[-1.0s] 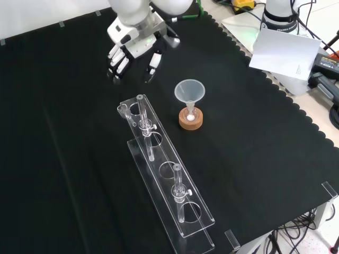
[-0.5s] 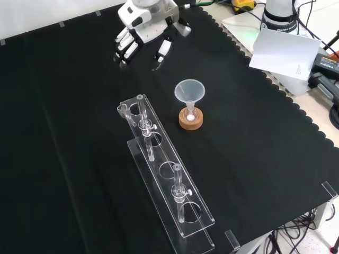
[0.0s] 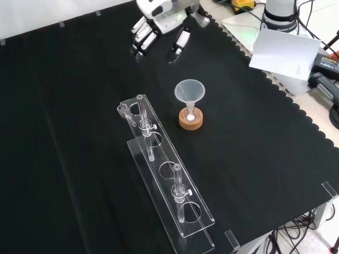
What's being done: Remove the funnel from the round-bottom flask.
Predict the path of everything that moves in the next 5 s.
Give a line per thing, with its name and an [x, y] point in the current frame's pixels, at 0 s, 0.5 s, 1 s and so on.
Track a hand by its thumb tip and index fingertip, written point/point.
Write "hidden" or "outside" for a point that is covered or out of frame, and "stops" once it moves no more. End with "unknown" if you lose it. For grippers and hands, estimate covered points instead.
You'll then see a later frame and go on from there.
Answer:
translucent plastic funnel: [190, 94] [190, 94] [190, 94] [190, 94] [190, 94] [190, 94] [189, 94] [189, 94] [189, 92] [190, 90] [190, 86]
white five-fingered robot hand: [171, 61]/[139, 60] [193, 63]/[159, 62] [204, 69]/[166, 71] [212, 80]/[169, 85] [213, 82]/[170, 88] [216, 90]/[174, 102] [212, 91]/[172, 103] [209, 92]/[169, 105] [209, 92]/[171, 103] [210, 92]/[173, 102] [210, 90]/[173, 97]

